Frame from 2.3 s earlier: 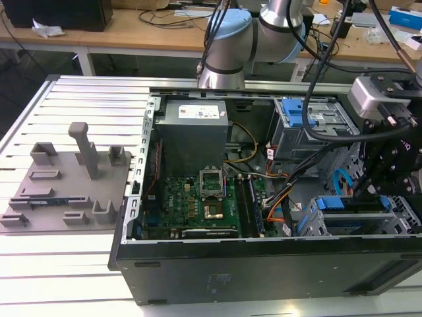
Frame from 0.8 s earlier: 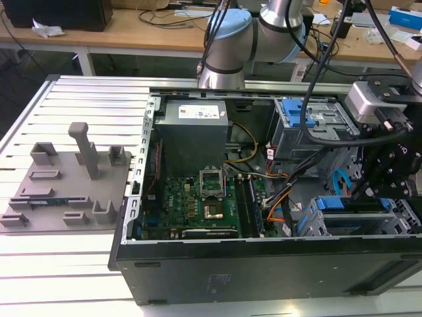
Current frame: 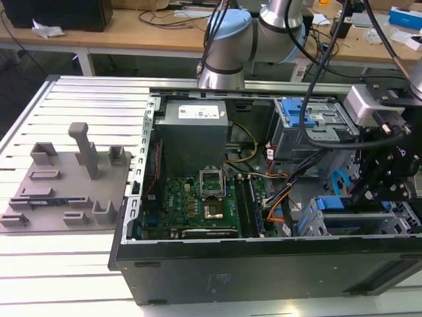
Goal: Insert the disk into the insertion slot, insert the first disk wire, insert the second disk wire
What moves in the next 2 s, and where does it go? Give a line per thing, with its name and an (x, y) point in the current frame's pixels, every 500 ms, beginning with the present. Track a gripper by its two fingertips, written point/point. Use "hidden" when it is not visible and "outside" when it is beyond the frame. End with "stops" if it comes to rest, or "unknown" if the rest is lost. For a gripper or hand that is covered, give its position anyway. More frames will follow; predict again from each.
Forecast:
gripper: (359, 196)/(362, 204) (364, 189)/(368, 197) (376, 179)/(376, 179) stops

